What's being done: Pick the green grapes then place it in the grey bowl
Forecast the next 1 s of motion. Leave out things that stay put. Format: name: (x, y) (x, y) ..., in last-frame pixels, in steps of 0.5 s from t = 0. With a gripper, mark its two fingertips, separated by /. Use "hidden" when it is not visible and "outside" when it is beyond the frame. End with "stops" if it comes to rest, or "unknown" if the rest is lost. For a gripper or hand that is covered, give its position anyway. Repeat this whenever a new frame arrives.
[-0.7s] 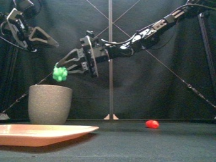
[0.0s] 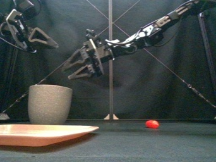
right gripper: (62, 70)/(69, 78) (100, 45)/(100, 54) (124, 42)/(121, 51)

